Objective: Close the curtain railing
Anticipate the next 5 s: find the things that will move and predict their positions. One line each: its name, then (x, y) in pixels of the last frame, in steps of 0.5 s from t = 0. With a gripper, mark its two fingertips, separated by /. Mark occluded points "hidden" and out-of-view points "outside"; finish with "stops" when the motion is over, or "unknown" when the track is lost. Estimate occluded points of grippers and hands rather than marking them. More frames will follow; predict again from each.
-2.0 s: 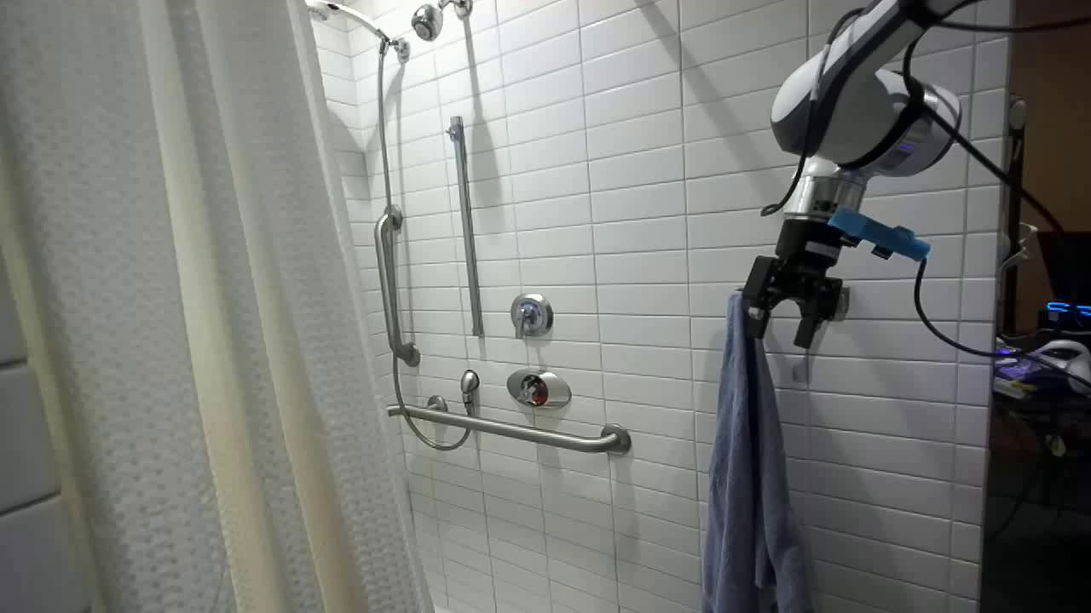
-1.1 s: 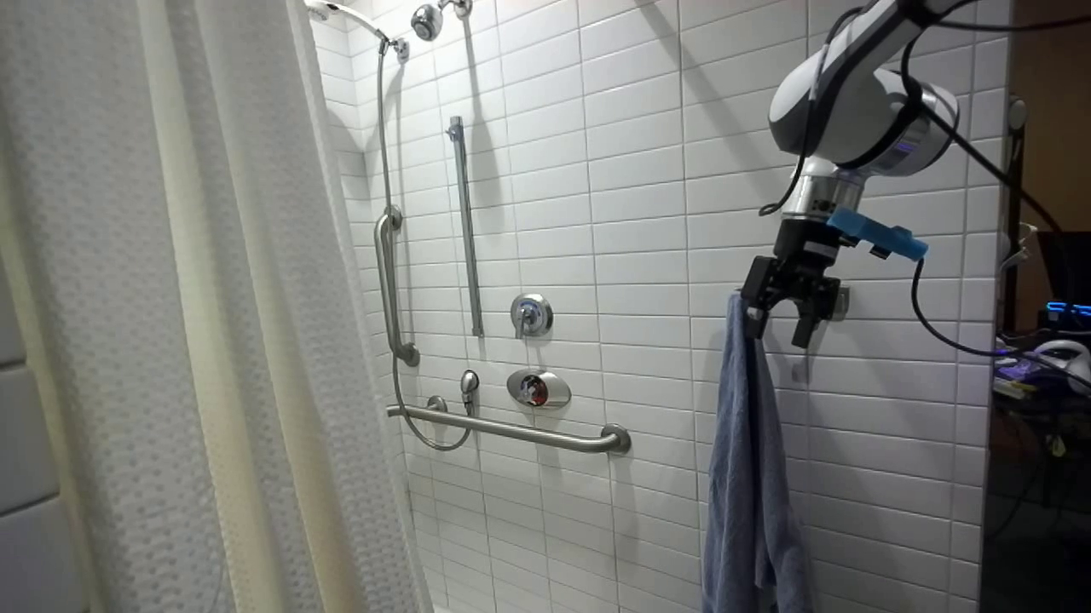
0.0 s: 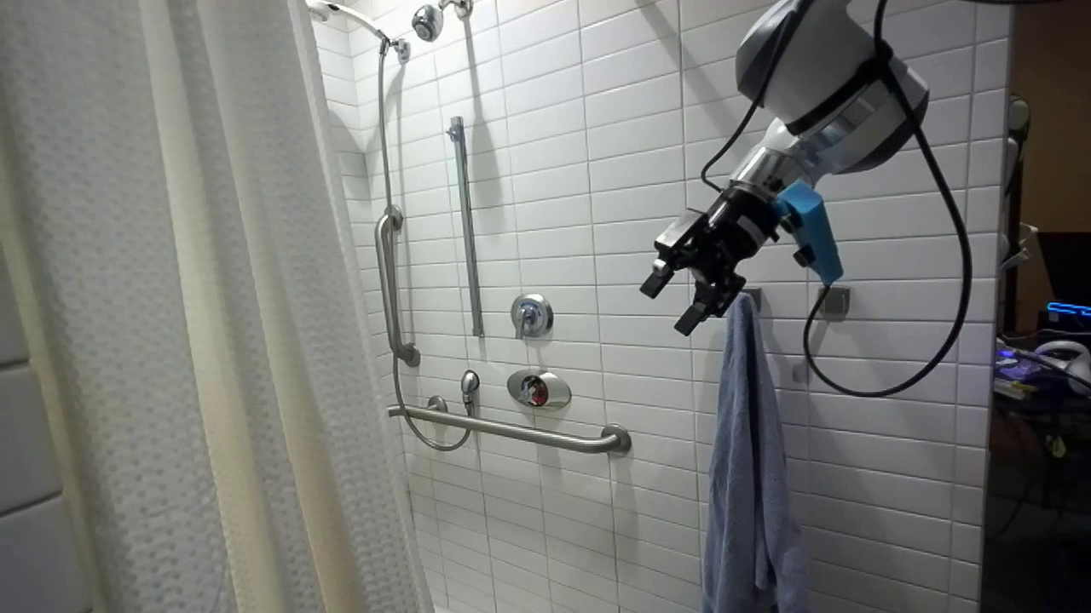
black two-finger gripper: (646, 293)/(680, 330) (620, 301)/(657, 340) (596, 305)/(635, 348) (559, 297)/(597, 351) (482, 295)/(523, 354) (411, 331)/(466, 356) (387, 343)/(445, 356) (394, 349)/(446, 352) (379, 369)/(427, 353) (360, 375)/(408, 355) (341, 375)/(391, 356)

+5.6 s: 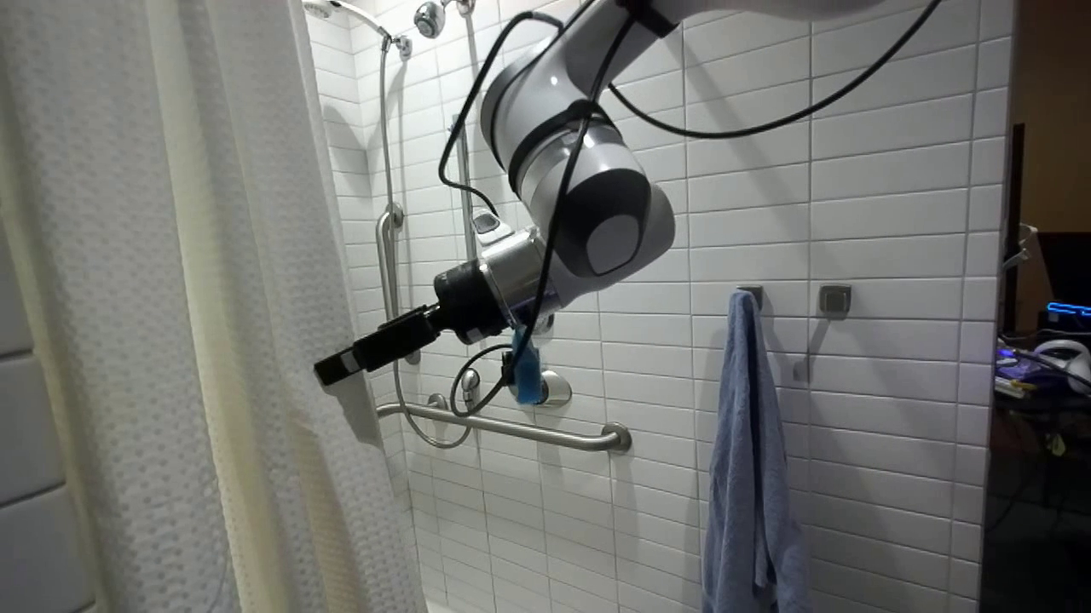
white textured shower curtain: (193, 310) (187, 310) (185, 310) (196, 310) (209, 310) (219, 310) (228, 310) (245, 310) (254, 310) stops
black two-finger gripper: (319, 375)/(370, 358) (295, 382)/(338, 368) (283, 387)/(313, 377) (306, 379)/(317, 376) (337, 369)/(345, 365) (359, 360)/(368, 356) (382, 351)/(390, 347) (422, 340)/(429, 339) (438, 337)/(445, 335) stops

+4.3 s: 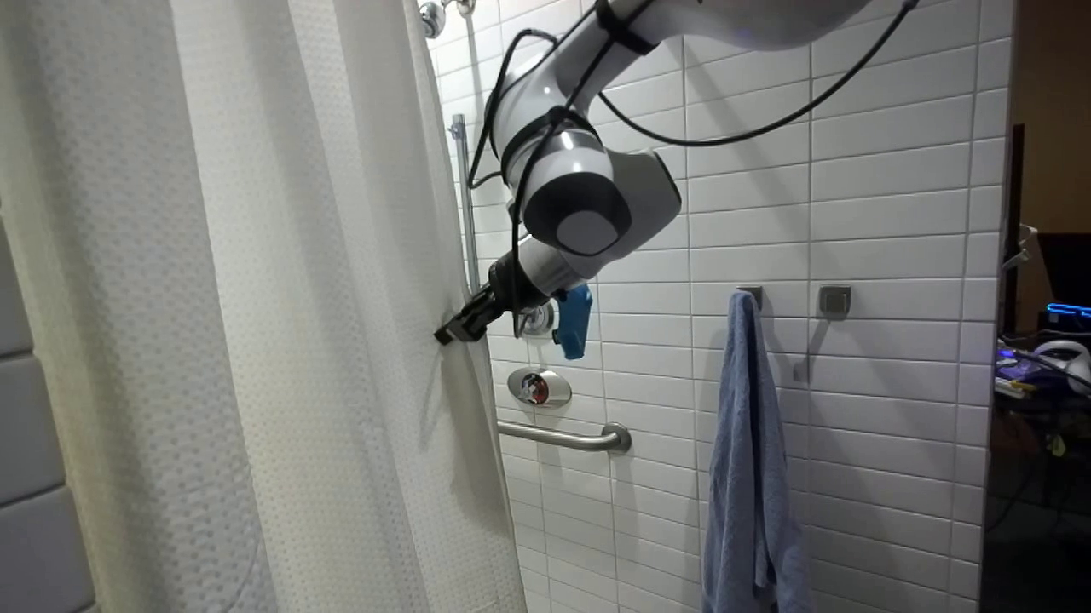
white textured shower curtain: (254, 310) (254, 310) (262, 309) (283, 307) (304, 305) (311, 302) (317, 299) (342, 297) (374, 297) (405, 296) (435, 296)
black two-finger gripper: (438, 337)/(445, 335) (437, 337)/(443, 335) (452, 329)/(459, 328) (498, 319)/(505, 319) (538, 309)/(544, 309) (532, 307)/(539, 307) (524, 305)/(531, 305) (535, 306)/(542, 307) (554, 308)/(560, 309) (569, 307)/(580, 309) (583, 305)/(600, 308)

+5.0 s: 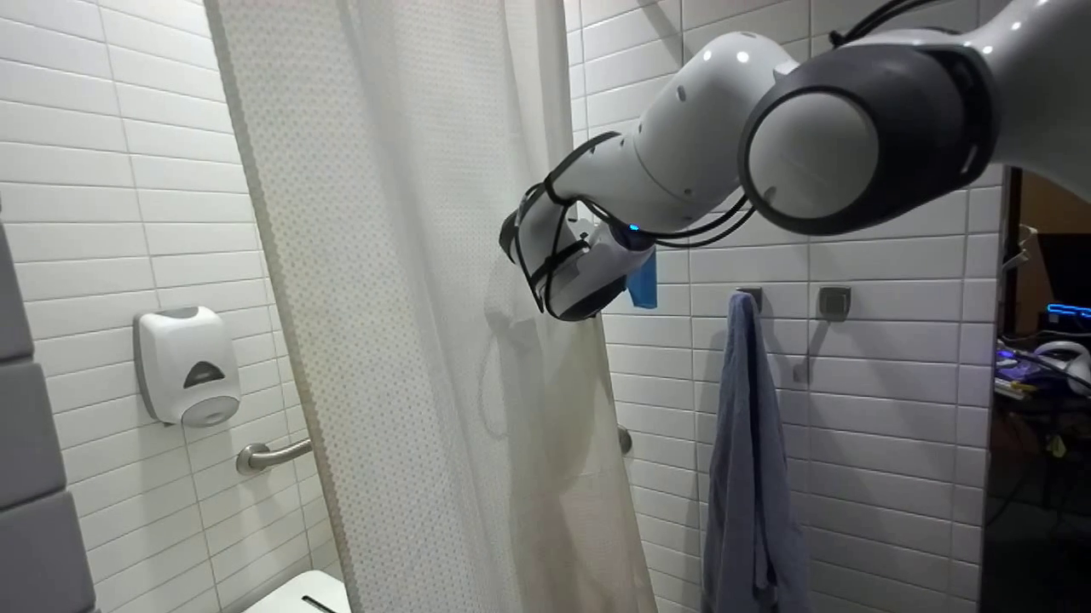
white textured shower curtain: (435, 296) (423, 295) (411, 293) stops
black two-finger gripper: (583, 305)/(600, 308) (601, 336)/(611, 332) (620, 367)/(623, 355) (631, 402)/(634, 390) (638, 440)/(644, 432) (644, 478)/(655, 475) (650, 507)/(660, 501) (657, 533)/(663, 519) stops

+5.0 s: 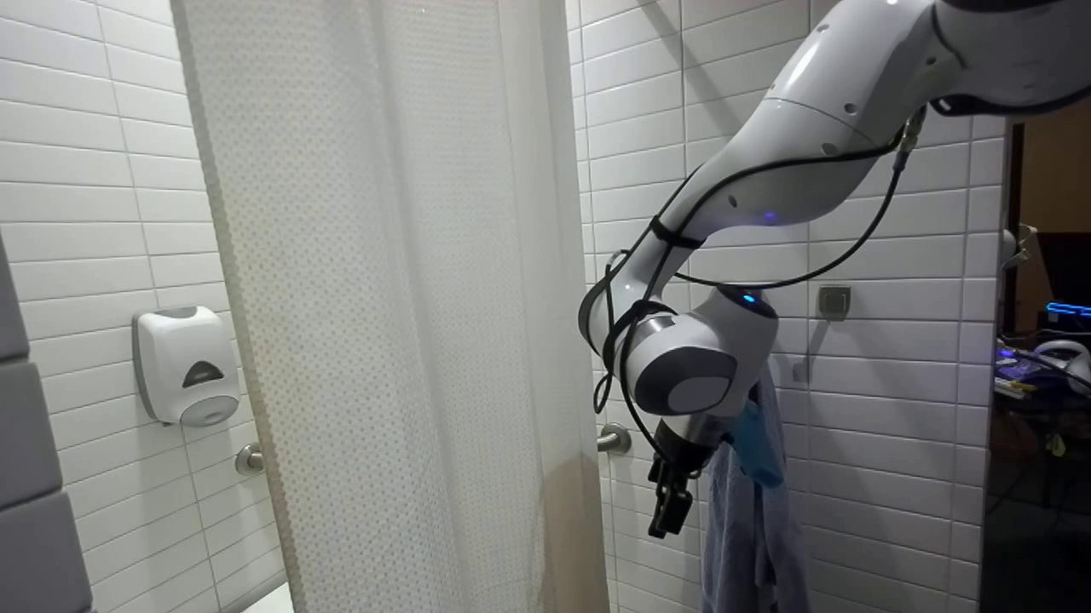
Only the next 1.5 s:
black two-finger gripper: (655, 535)/(661, 519) (647, 513)/(655, 501) (644, 492)/(653, 483) (655, 483)/(663, 475)

